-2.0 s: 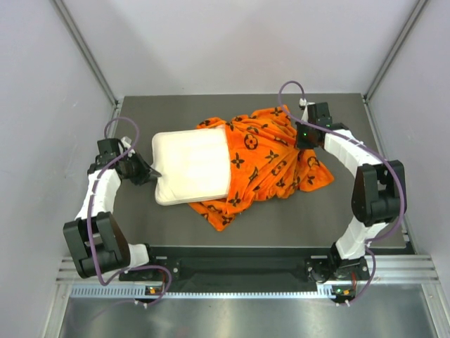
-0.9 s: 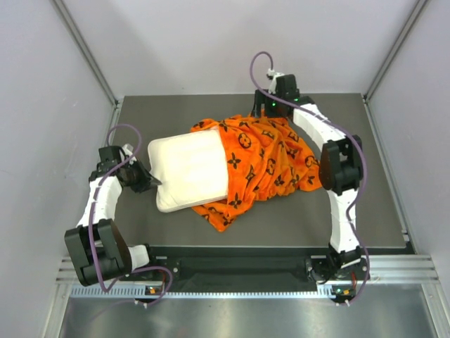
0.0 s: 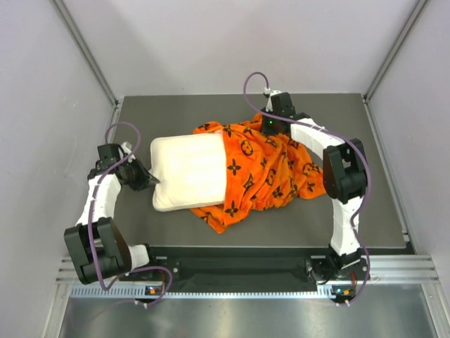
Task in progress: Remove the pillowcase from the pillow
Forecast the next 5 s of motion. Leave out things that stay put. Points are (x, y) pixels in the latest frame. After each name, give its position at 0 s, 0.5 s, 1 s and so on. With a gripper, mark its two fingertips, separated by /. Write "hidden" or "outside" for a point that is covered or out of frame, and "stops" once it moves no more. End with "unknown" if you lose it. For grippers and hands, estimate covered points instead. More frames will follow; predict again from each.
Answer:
white pillow: (207, 170) (209, 170) (206, 171) (207, 171) (210, 167) (213, 164) (214, 163) (215, 150) (220, 147) (216, 147) (212, 147)
orange patterned pillowcase: (259, 169) (265, 173) (265, 175) (266, 175) (266, 175) (266, 175) (266, 175) (266, 165) (269, 156) stops
robot's left gripper: (158, 182)/(158, 182) (156, 178)/(156, 178) (151, 177)/(151, 177) (154, 175)/(154, 175) (161, 166)/(161, 166) (164, 160)/(164, 160) (166, 158)/(166, 158) (166, 148)/(166, 148) (171, 153)/(171, 153) (161, 154)/(161, 154) (160, 155)/(161, 154)
robot's right gripper: (262, 131)/(263, 131) (291, 133)/(292, 133) (304, 141)/(304, 141) (311, 143)/(316, 144) (299, 137)/(319, 137) (273, 193)/(292, 188) (264, 208)/(282, 204) (267, 179)/(268, 179) (290, 167)/(291, 167) (314, 165)/(315, 166) (317, 165)/(317, 165)

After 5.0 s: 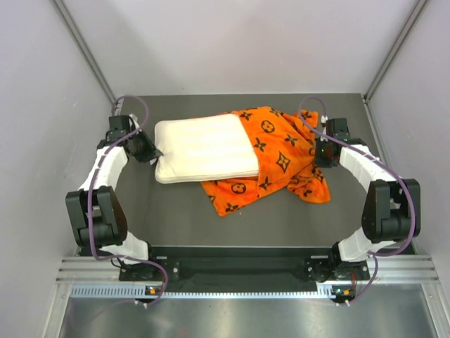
orange patterned pillowcase: (271, 156) (271, 156) (271, 156) (271, 156) (271, 156) (271, 156) (272, 155) (275, 154) (281, 153) stops
robot's left gripper: (160, 155)/(161, 154) (147, 145)/(171, 136) (212, 156)/(235, 163) (224, 161)/(244, 171) (236, 170)/(236, 170) (237, 170)/(237, 170) (237, 171)/(237, 171) (236, 170)/(236, 170) (230, 173)/(230, 173) (229, 176)/(229, 176) (230, 164)/(244, 171)
robot's right gripper: (317, 165)/(317, 165) (315, 165)/(316, 165) (311, 166)/(312, 166) (309, 166)/(310, 166) (296, 164)/(308, 165) (270, 173)/(288, 170) (266, 179)/(271, 178) (276, 174)/(277, 174) (297, 165)/(298, 165) (296, 166)/(299, 166) (293, 142)/(310, 140)

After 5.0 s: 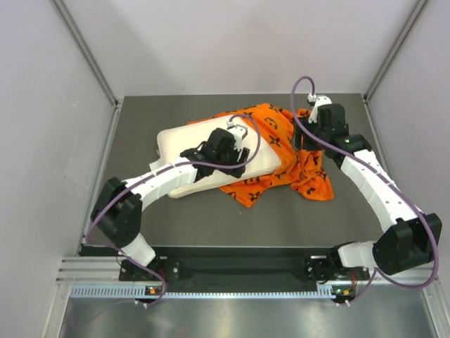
orange patterned pillowcase: (281, 153) (281, 153) (281, 158) (281, 161) (281, 165) (282, 171) (283, 171) (282, 167) stops
robot's left gripper: (230, 164)/(244, 171) (238, 171)/(239, 171) (234, 181)/(234, 181) (232, 185)/(232, 185) (224, 185)/(224, 185) (213, 180)/(213, 180) (220, 181)/(220, 181) (227, 172)/(227, 172) (227, 171)/(227, 171) (229, 169)/(229, 169) (225, 166)/(225, 166)
robot's right gripper: (293, 142)/(310, 140) (275, 116)/(298, 114) (253, 122)/(272, 119) (250, 131)/(266, 128) (268, 128)/(269, 128) (292, 141)/(292, 141) (289, 134)/(307, 134) (280, 152)/(299, 149) (263, 172)/(280, 168) (262, 179)/(271, 177) (269, 180)/(270, 180)

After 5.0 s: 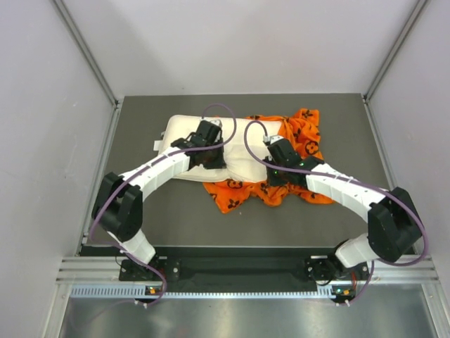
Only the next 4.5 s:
white pillow: (218, 149) (214, 146) (211, 147) (210, 147) (209, 148) (193, 154) (181, 159) (181, 166) stops
orange patterned pillowcase: (282, 163) (283, 163) (283, 163) (283, 162) (284, 161) (301, 157) (313, 161) stops
robot's left gripper: (224, 166)/(224, 166) (213, 159)/(213, 159) (208, 164)/(208, 164) (206, 164)/(206, 164) (199, 164)/(199, 164) (165, 159)/(165, 159) (150, 168)/(150, 168) (134, 167)/(155, 155) (127, 150)/(149, 137) (125, 147)/(148, 134)
robot's right gripper: (270, 180)/(270, 180) (274, 185)/(275, 185) (267, 172)/(289, 168) (277, 163)/(301, 161) (296, 169)/(297, 169) (348, 156)/(349, 156) (376, 153)/(376, 153) (361, 141)/(388, 152) (347, 126)/(373, 134) (343, 129)/(369, 137)

